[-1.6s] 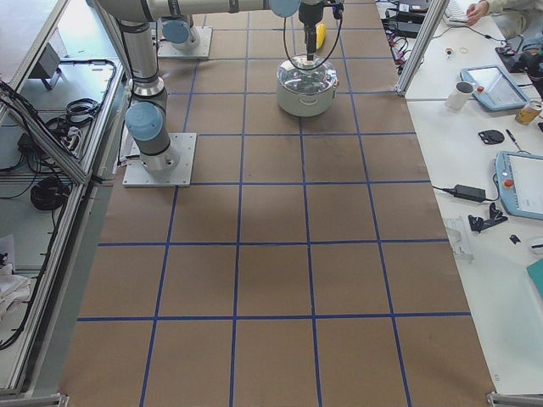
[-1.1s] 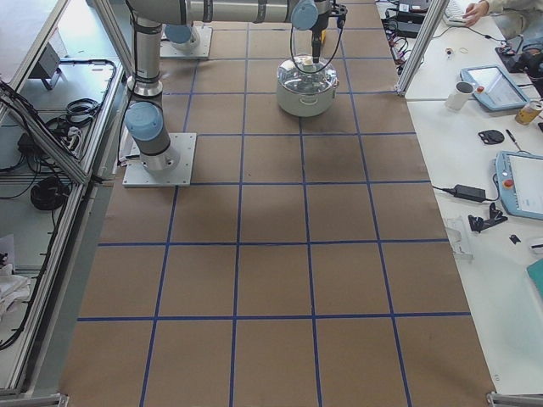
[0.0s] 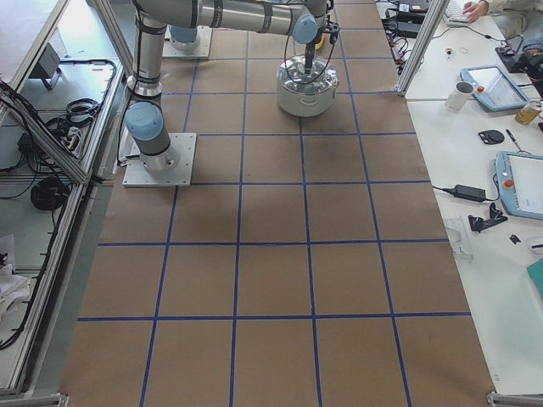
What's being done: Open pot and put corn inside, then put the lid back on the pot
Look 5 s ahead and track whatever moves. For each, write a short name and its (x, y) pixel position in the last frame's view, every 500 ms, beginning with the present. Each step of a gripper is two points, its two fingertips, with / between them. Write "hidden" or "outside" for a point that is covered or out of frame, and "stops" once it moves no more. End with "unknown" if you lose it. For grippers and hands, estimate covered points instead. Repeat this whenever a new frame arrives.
glass pot lid: (307, 74) (307, 74) (308, 76) (313, 83) (317, 90) (317, 100) (314, 112) (312, 124) (311, 124) (311, 123) (313, 107)
yellow corn cob: (320, 36) (320, 36) (320, 36) hidden hidden hidden hidden (309, 56) hidden hidden hidden
robot's left gripper: (309, 19)/(326, 20) (310, 28)/(326, 28) (311, 34)/(327, 35) (314, 39)/(323, 39) (320, 31)/(329, 31) (325, 31)/(332, 30) (324, 46)/(325, 46) (317, 63)/(318, 63) (309, 74)/(320, 73) (304, 72)/(324, 71) (305, 60)/(324, 60)
robot's right gripper: (309, 61)/(308, 74) (309, 63)/(307, 74) (309, 65)/(308, 72) (314, 58)/(314, 66) (318, 68)/(320, 77) (319, 95)/(322, 104) (316, 108)/(319, 119) (313, 110)/(316, 120) (313, 110)/(316, 120) (313, 108)/(316, 119) (315, 100)/(318, 110)

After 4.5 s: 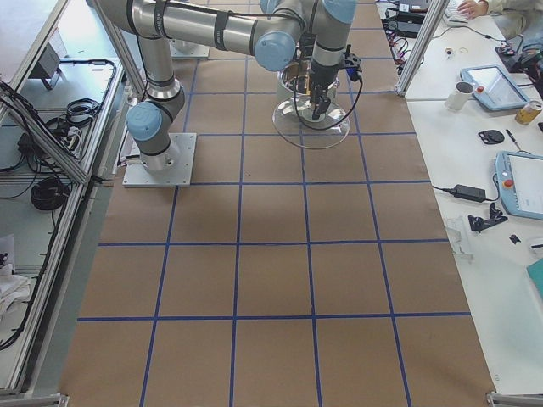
glass pot lid: (311, 123) (314, 106) (317, 90) (319, 71) (316, 70) (313, 69) (310, 69) stops
robot's left gripper: (304, 72)/(324, 70) (305, 59)/(324, 59) (307, 34)/(321, 36) (309, 7)/(317, 12) outside stops
robot's right gripper: (313, 108)/(316, 119) (315, 99)/(319, 109) (317, 76)/(319, 85) (320, 58)/(321, 67) (317, 55)/(317, 63) (313, 58)/(313, 67) (312, 60)/(312, 68) (310, 60)/(310, 69) (309, 61)/(309, 69) stops

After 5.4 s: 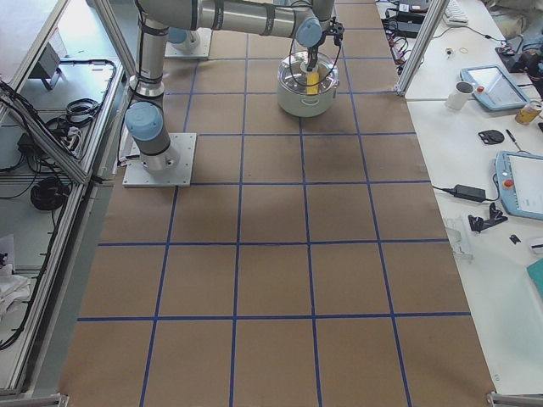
robot's right gripper: (310, 63)/(310, 71) (311, 63)/(311, 72) (311, 64)/(311, 73) (311, 65)/(311, 73) (311, 64)/(311, 74) (313, 57)/(313, 73) (319, 53)/(322, 69) (305, 46)/(309, 62) (299, 40)/(303, 55) stops

